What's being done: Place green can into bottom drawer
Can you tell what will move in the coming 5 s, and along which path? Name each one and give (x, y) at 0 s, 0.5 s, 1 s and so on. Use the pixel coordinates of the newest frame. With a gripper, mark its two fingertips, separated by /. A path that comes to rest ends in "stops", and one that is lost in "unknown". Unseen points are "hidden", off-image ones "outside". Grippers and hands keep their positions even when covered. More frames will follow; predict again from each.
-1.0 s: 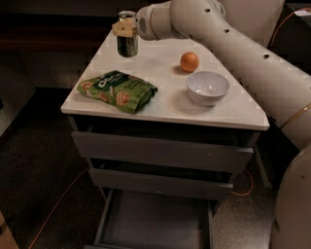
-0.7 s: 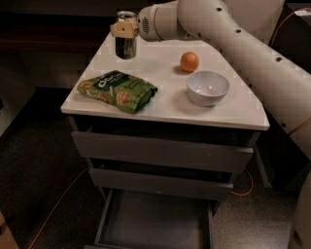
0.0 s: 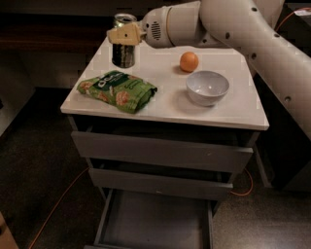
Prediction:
green can: (124, 40) (129, 58) (134, 75) (137, 91) (138, 98) (142, 108) (148, 130) (155, 152) (161, 164) (168, 170) (168, 176)
robot gripper: (108, 36)/(115, 26) (113, 56)/(118, 44) (117, 76)/(122, 61) (121, 95)/(124, 77) (124, 103)/(126, 84) (128, 114)/(130, 95) (136, 138)/(138, 116) (143, 162)/(146, 138) (150, 174)/(154, 149) (157, 180)/(162, 154) (157, 185)/(162, 160)

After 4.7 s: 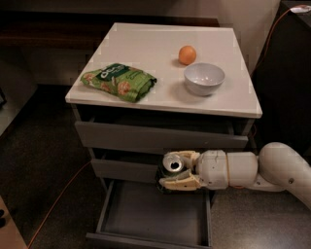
green can: (171, 173) (167, 177) (162, 186) (157, 194) (154, 201) (156, 203) (158, 208) (161, 213) (162, 215) stops
robot gripper: (159, 182)/(164, 156) (156, 187)/(161, 163) (151, 194)/(157, 172) (147, 201)/(153, 181) (144, 208)/(151, 189) (146, 209)/(154, 191) (150, 214)/(158, 196) (153, 219)/(162, 201) (155, 221)/(163, 204) stops

